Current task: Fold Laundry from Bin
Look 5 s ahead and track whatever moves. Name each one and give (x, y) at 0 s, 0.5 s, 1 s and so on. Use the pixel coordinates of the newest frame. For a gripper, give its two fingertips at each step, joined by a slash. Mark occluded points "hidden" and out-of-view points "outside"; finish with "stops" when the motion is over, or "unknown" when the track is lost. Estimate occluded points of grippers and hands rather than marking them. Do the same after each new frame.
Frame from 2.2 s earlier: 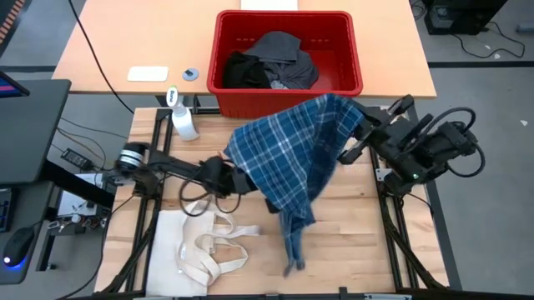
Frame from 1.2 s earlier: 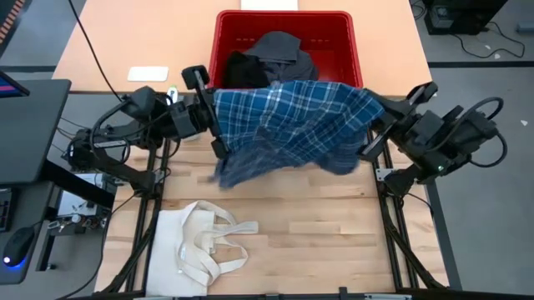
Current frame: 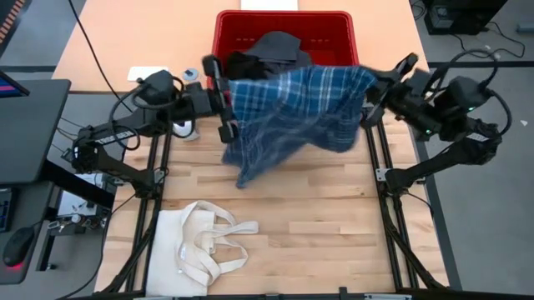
blue plaid shorts: (294, 112) (267, 133) (251, 143) (248, 150) (248, 148) (248, 146) (265, 153) (281, 160) (289, 169) (297, 181) (330, 209)
robot's left gripper: (258, 88)/(260, 98) (246, 85)/(248, 96) (240, 103)/(241, 114) (237, 105)/(239, 116) (235, 98)/(237, 109) (234, 98)/(236, 109) (225, 93)/(228, 104) (234, 113)/(235, 124) (235, 142)/(234, 153) (206, 191)/(202, 203) (195, 200)/(192, 213)
robot's right gripper: (351, 70)/(352, 69) (324, 100)/(333, 86) (288, 141)/(295, 127) (293, 156)/(301, 144) (279, 192)/(283, 177) (260, 149)/(269, 138) (277, 165)/(285, 152) (312, 149)/(320, 133) (339, 125)/(344, 110) (347, 196)/(348, 179) (360, 214)/(361, 196)

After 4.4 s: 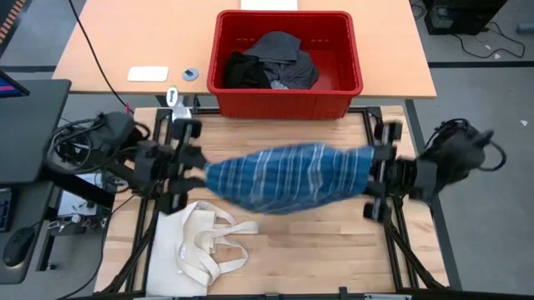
blue plaid shorts: (290, 176) (324, 204) (345, 221) (318, 194) (297, 172) (299, 171) (300, 168) (299, 168) (295, 169) (276, 169) (268, 167)
robot's left gripper: (216, 178)/(214, 190) (185, 212)/(181, 225) (236, 156)/(234, 168) (236, 176)/(233, 184) (239, 198)/(236, 206) (245, 171)/(247, 179) (250, 158)/(257, 176) (268, 143)/(278, 159) (272, 167)/(273, 169) (243, 145)/(243, 145) (243, 131)/(243, 132)
robot's right gripper: (343, 179)/(345, 162) (369, 229)/(369, 210) (307, 149)/(312, 139) (291, 138)/(295, 129) (314, 126)/(317, 116) (314, 121)/(318, 112) (314, 120)/(318, 111) (313, 121)/(318, 112) (315, 117)/(320, 109) (317, 130)/(321, 119) (321, 139)/(325, 127)

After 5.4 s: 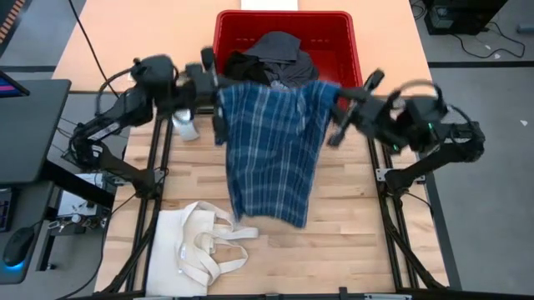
blue plaid shorts: (274, 146) (277, 92) (264, 167) (263, 195) (258, 213) (258, 208) (258, 204) (257, 202) stops
robot's left gripper: (253, 81)/(253, 82) (248, 81)/(248, 81) (257, 175)/(257, 176) (234, 234)/(234, 234) (226, 266)/(226, 266) (239, 244)/(238, 244) (252, 206)/(252, 207) (249, 209)/(249, 209) (247, 204)/(247, 205) (245, 203)/(245, 203) (236, 227)/(235, 228)
robot's right gripper: (317, 90)/(323, 82) (327, 85)/(328, 81) (292, 175)/(292, 172) (296, 243)/(295, 241) (305, 283)/(304, 282) (283, 245)/(282, 242) (270, 256)/(268, 240) (275, 247)/(277, 227) (275, 251)/(279, 233) (284, 248)/(285, 240) (297, 249)/(297, 248)

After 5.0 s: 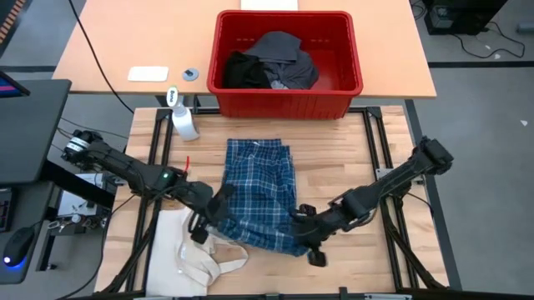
blue plaid shorts: (259, 199) (262, 200) (264, 202) (265, 193) (265, 176) (265, 160) (265, 159) (266, 160) (267, 160) (273, 173) (279, 188)
robot's left gripper: (236, 227)/(235, 228) (229, 246)/(229, 247) (245, 200)/(245, 201) (249, 158)/(249, 159) (248, 133)/(248, 134) (242, 125)/(242, 126) (236, 106)/(241, 121) (229, 109)/(234, 124) (253, 140)/(255, 156) (249, 155)/(249, 167) (257, 189)/(253, 202)
robot's right gripper: (297, 249)/(297, 248) (314, 261)/(314, 260) (302, 201)/(302, 201) (300, 173)/(300, 172) (303, 136)/(303, 135) (295, 134)/(296, 131) (305, 120)/(312, 108) (302, 154)/(307, 142) (288, 153)/(294, 141) (294, 181)/(297, 170) (309, 207)/(312, 197)

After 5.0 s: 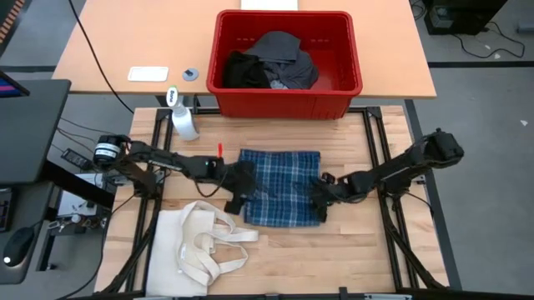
blue plaid shorts: (279, 188) (281, 191) (282, 193) (281, 192) (279, 190) (278, 186) (274, 184) (271, 183) (267, 184) (265, 190) (263, 196)
robot's left gripper: (257, 189)/(253, 202) (265, 206)/(262, 220) (269, 213)/(263, 233) (264, 208)/(259, 226) (261, 209)/(261, 210) (263, 194)/(263, 195) (263, 187)/(263, 188) (260, 190)/(260, 190) (256, 202)/(256, 202) (254, 208)/(254, 209) (252, 218)/(252, 218)
robot's right gripper: (309, 207)/(312, 197) (295, 211)/(297, 199) (294, 207)/(298, 196) (294, 210)/(297, 199) (290, 222)/(291, 211) (284, 226)/(287, 211) (278, 224)/(284, 213) (290, 210)/(298, 198) (297, 207)/(304, 193) (291, 213)/(295, 195) (289, 216)/(289, 202)

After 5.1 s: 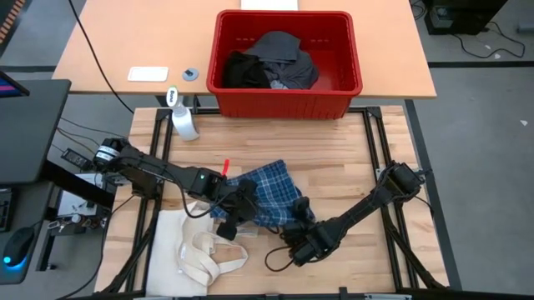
blue plaid shorts: (263, 197) (271, 211) (281, 224) (281, 225) (282, 214) (275, 223) (274, 221) (274, 216) (279, 219) (285, 227) (285, 227)
robot's left gripper: (252, 218)/(252, 219) (259, 236)/(259, 236) (258, 254)/(258, 255) (253, 249)/(253, 249) (257, 220)/(257, 220) (252, 228)/(251, 228) (252, 217)/(252, 217) (253, 204)/(253, 204) (253, 231)/(253, 231) (261, 228)/(251, 239) (268, 201)/(261, 212)
robot's right gripper: (289, 217)/(288, 206) (308, 227)/(307, 225) (317, 261)/(316, 259) (315, 261)/(314, 260) (314, 242)/(314, 241) (310, 253)/(309, 252) (308, 248)/(307, 247) (302, 234)/(301, 234) (314, 253)/(314, 253) (318, 261)/(318, 260) (318, 259)/(317, 259)

